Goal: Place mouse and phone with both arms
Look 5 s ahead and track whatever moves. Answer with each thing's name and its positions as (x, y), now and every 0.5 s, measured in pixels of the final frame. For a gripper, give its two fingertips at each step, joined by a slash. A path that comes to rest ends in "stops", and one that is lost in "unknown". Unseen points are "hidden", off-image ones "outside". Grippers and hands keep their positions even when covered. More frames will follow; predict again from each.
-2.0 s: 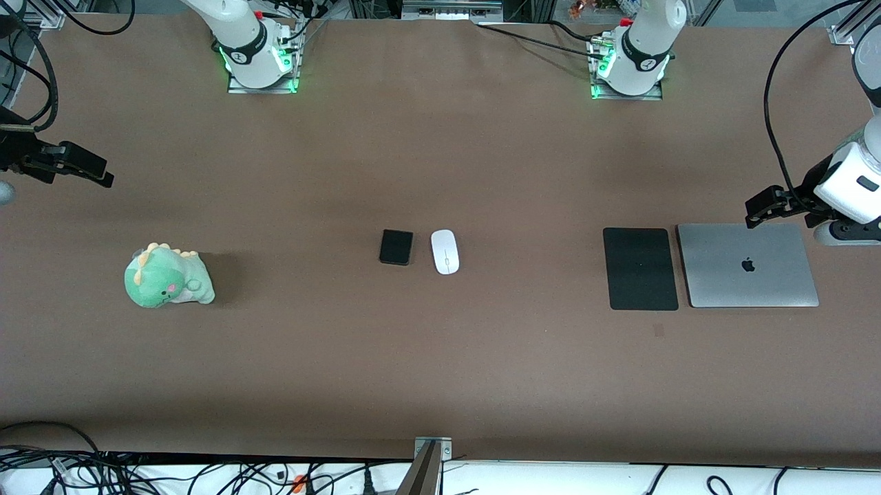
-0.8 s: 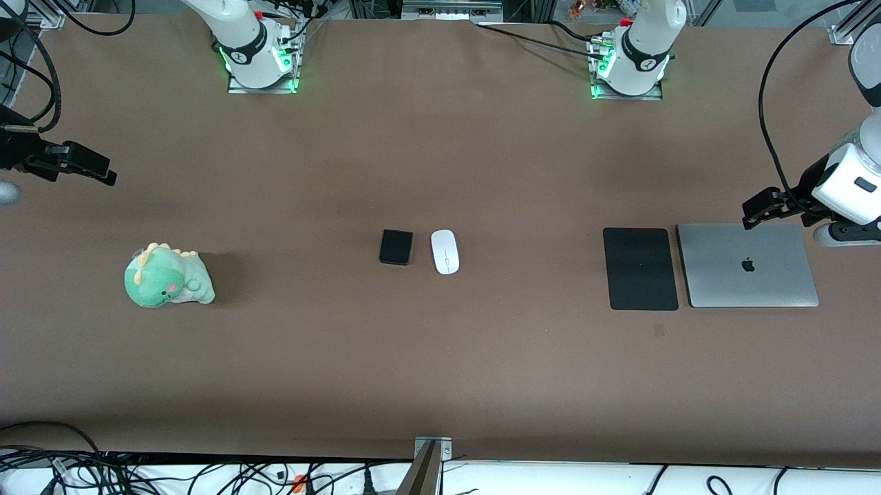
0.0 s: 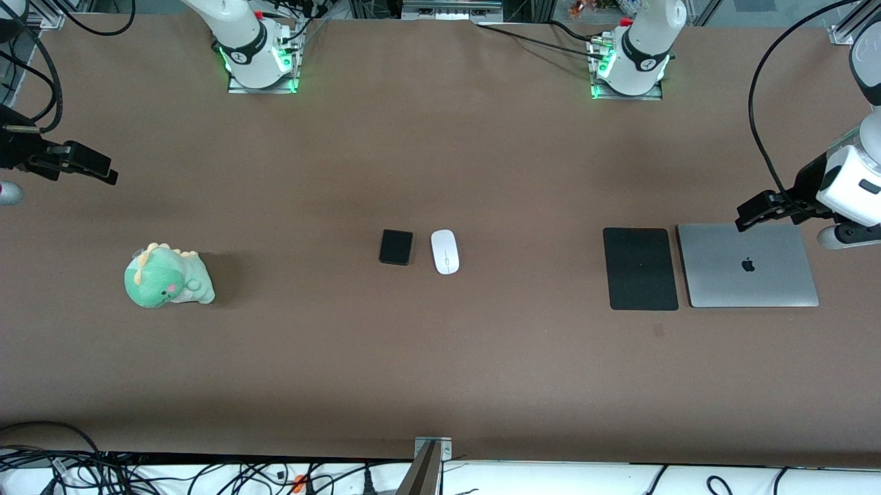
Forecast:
robot's left gripper: (740, 226)/(791, 219) (738, 226)/(788, 218) (731, 225)/(782, 218) (730, 223)/(782, 219) (730, 222)/(783, 219) (728, 222)/(780, 220) (646, 241)/(691, 240) (514, 247)/(554, 243) (445, 257)/(482, 249) (433, 253)/(467, 243) (432, 259)/(464, 246)

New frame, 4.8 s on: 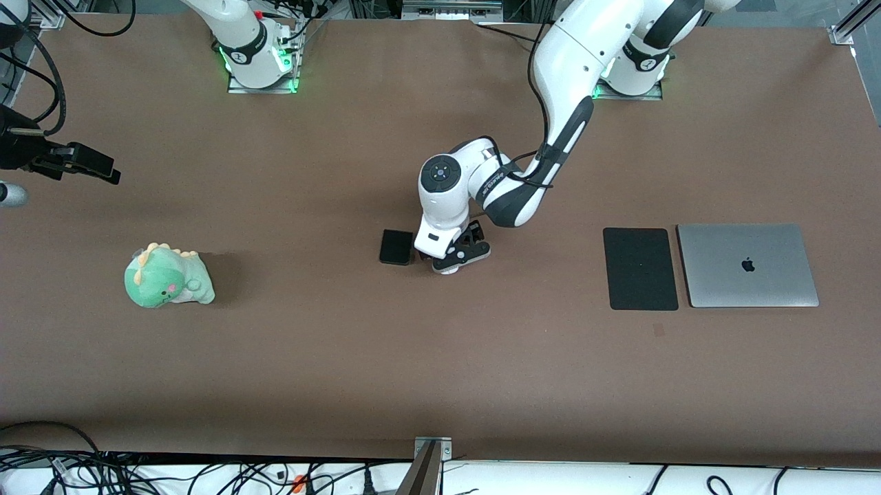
white computer mouse: (445, 252) (445, 252) (448, 254) (457, 261) hidden hidden (652, 285) (641, 271) stops
robot's left gripper: (434, 257)/(467, 245) (429, 259)/(461, 246) (430, 257)/(459, 246) (443, 264)/(464, 255) (520, 300)/(544, 289) (629, 307)/(656, 301) (635, 282)/(660, 280) (628, 272)/(651, 270) (624, 272)/(650, 271) (647, 283)/(685, 282) (720, 264)/(768, 262)
robot's right gripper: (63, 174)/(115, 179) (65, 175)/(116, 179) (65, 175)/(117, 179) (65, 175)/(117, 180) (80, 180)/(131, 184) (187, 213)/(235, 218) (285, 245)/(328, 252) (347, 257)/(385, 266) (375, 252)/(409, 261) (378, 248)/(411, 256) (382, 243)/(413, 249)

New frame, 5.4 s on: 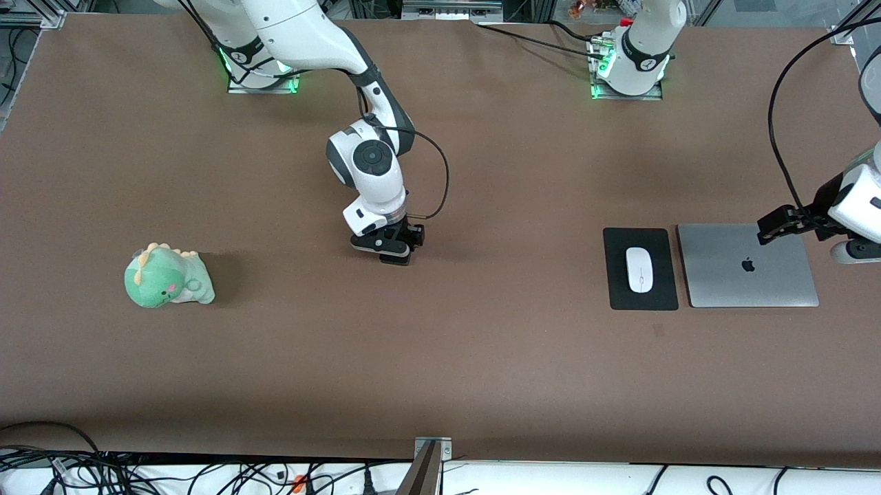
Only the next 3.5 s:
small black phone: (396, 247) (371, 254) (292, 280) (262, 283) stops
robot's left gripper: (762, 239)/(815, 235) (769, 227)/(822, 224) (785, 210)/(839, 207) (769, 209)/(824, 208) (774, 209)/(830, 209) (774, 205)/(829, 202) (777, 204)/(832, 202) (781, 204)/(837, 201)
robot's right gripper: (383, 243)/(411, 247) (351, 249)/(381, 253) (277, 272)/(308, 273) (239, 278)/(269, 278) (240, 280)/(275, 281) (238, 286)/(274, 285) (204, 271)/(243, 271) (143, 232)/(186, 231)

